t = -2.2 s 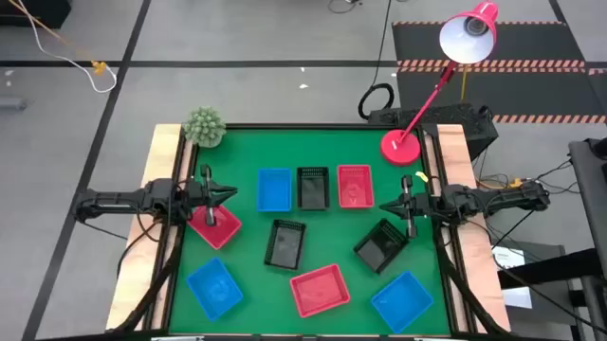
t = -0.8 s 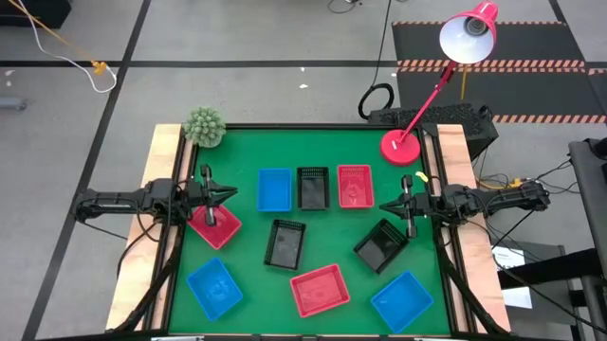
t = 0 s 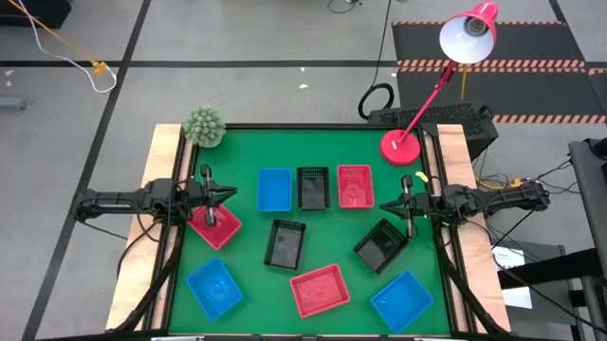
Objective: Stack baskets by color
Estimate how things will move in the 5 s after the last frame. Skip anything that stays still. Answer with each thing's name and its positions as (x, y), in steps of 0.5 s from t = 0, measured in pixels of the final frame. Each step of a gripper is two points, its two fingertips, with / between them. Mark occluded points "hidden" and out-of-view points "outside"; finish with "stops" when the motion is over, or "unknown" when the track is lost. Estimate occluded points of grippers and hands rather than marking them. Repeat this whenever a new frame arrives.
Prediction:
robot's left gripper: (237, 189)/(237, 192) (237, 189)/(237, 192) (237, 189)/(237, 192) (237, 189)/(237, 192) (237, 189)/(237, 192) (237, 189)/(237, 192) (237, 189)/(237, 192) (237, 190)/(237, 192) (231, 190)/(231, 190) (239, 177)/(239, 177) (273, 223)/(273, 223)
robot's right gripper: (379, 208)/(379, 208) (379, 208)/(379, 208) (379, 208)/(379, 208) (379, 208)/(379, 208) (381, 205)/(381, 205) (389, 197)/(389, 197) (398, 183)/(398, 183) (396, 176)/(396, 176) (382, 183)/(382, 183) (366, 195)/(366, 195) (361, 201)/(361, 201)

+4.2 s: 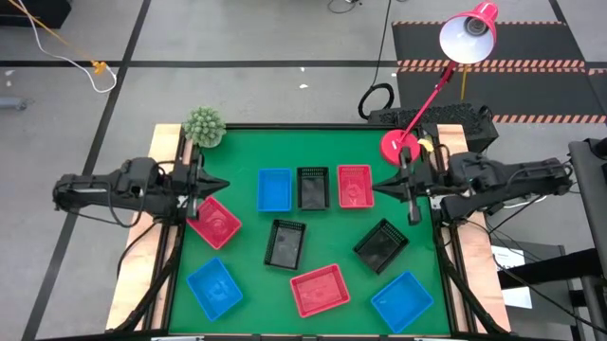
red plastic basket: (214, 223) (214, 223) (214, 223) (214, 223) (214, 223) (214, 223) (214, 223) (214, 222) (219, 216) (226, 199) (245, 194)
robot's left gripper: (232, 183)/(232, 183) (252, 194)/(252, 194) (278, 228)/(278, 228) (277, 227)/(277, 228) (275, 229)/(275, 230) (244, 230)/(246, 235) (232, 237)/(238, 249) (221, 230)/(231, 243) (218, 240)/(220, 243) (224, 227)/(224, 228) (252, 214)/(252, 214)
robot's right gripper: (373, 188)/(373, 188) (365, 196)/(365, 196) (355, 204)/(355, 204) (339, 209)/(339, 209) (335, 212)/(335, 212) (331, 210)/(331, 210) (329, 203)/(329, 203) (329, 200)/(329, 200) (328, 203)/(328, 203) (309, 204)/(309, 201) (282, 229)/(282, 220)

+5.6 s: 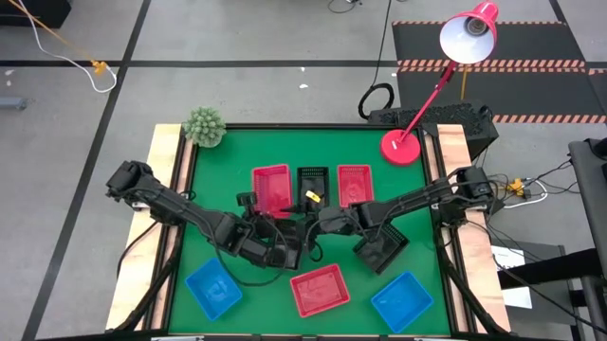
red plastic basket: (272, 191) (273, 193) (274, 195) (281, 192) (290, 191) (310, 193) (331, 195) (342, 194) (351, 184) (356, 179) (357, 180)
robot's left gripper: (266, 217)/(266, 217) (269, 218)/(269, 219) (271, 220)/(271, 221) (278, 218)/(281, 228) (268, 211)/(275, 230) (259, 223)/(263, 236) (266, 234)/(269, 244) (270, 227)/(272, 238) (268, 244)/(270, 255) (270, 243)/(271, 254) (271, 239)/(273, 250)
robot's right gripper: (280, 217)/(280, 207) (283, 214)/(283, 209) (284, 214)/(284, 212) (286, 211)/(286, 211) (304, 206)/(304, 206) (329, 201)/(329, 201) (345, 221)/(345, 220) (353, 217)/(353, 216) (358, 209)/(358, 208) (364, 199)/(364, 198) (364, 196)/(364, 195)

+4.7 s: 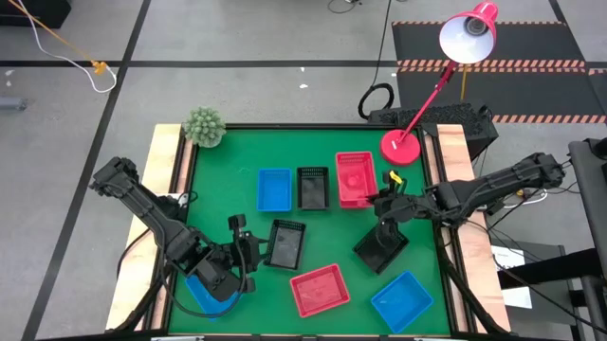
robot's left gripper: (271, 241)/(272, 252) (271, 240)/(273, 250) (271, 240)/(273, 251) (271, 240)/(273, 251) (271, 240)/(273, 251) (269, 248)/(271, 258) (277, 260)/(278, 271) (284, 260)/(283, 274) (280, 261)/(279, 272) (279, 265)/(278, 270) (279, 266)/(279, 268)
robot's right gripper: (364, 197)/(364, 196) (364, 195)/(364, 195) (364, 196)/(364, 195) (362, 198)/(362, 197) (362, 201)/(362, 195) (356, 197)/(358, 188) (351, 205)/(352, 195) stops

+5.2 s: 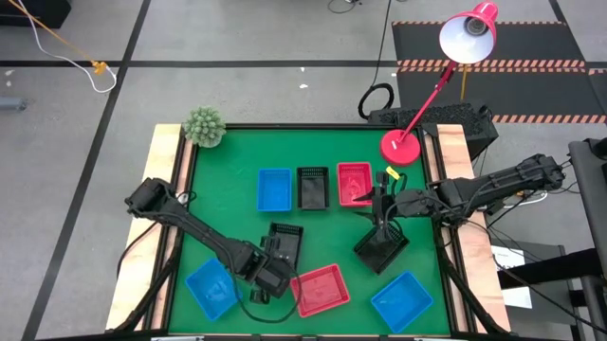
black plastic basket: (284, 247) (285, 256) (293, 239) (311, 207) (320, 179) (319, 177) (315, 181) (313, 184) stops
robot's left gripper: (277, 271)/(277, 272) (275, 273)/(275, 274) (282, 257)/(282, 257) (302, 227)/(302, 228) (312, 195)/(312, 195) (316, 199)/(316, 199) (314, 202)/(314, 202) (311, 201)/(311, 201) (312, 202)/(312, 203) (311, 200)/(312, 204) (312, 203)/(312, 210)
robot's right gripper: (352, 209)/(352, 199) (352, 209)/(352, 199) (352, 209)/(353, 199) (373, 202)/(374, 193) (380, 200)/(381, 190) stops

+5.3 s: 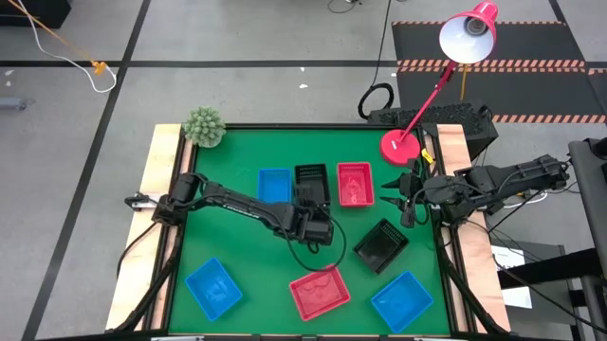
blue plastic basket: (214, 289) (214, 289) (214, 289) (214, 289) (214, 289) (214, 289) (213, 288) (217, 278) (238, 256) (262, 224) (271, 202)
robot's left gripper: (313, 204)/(314, 206) (318, 206)/(318, 206) (297, 246)/(297, 247) (253, 306)/(253, 309) (232, 309)/(235, 321) (226, 298)/(230, 308) (226, 303)/(229, 309) (225, 300)/(225, 301) (244, 284)/(244, 284) (265, 247)/(265, 247) (273, 216)/(273, 216)
robot's right gripper: (379, 197)/(381, 187) (379, 197)/(381, 187) (379, 197)/(381, 187) (376, 195)/(377, 185) (374, 196)/(376, 186) (373, 196)/(374, 186) (372, 199)/(373, 189) (369, 208)/(369, 197) (367, 210)/(366, 199) (363, 218)/(362, 207) (354, 224)/(352, 213)

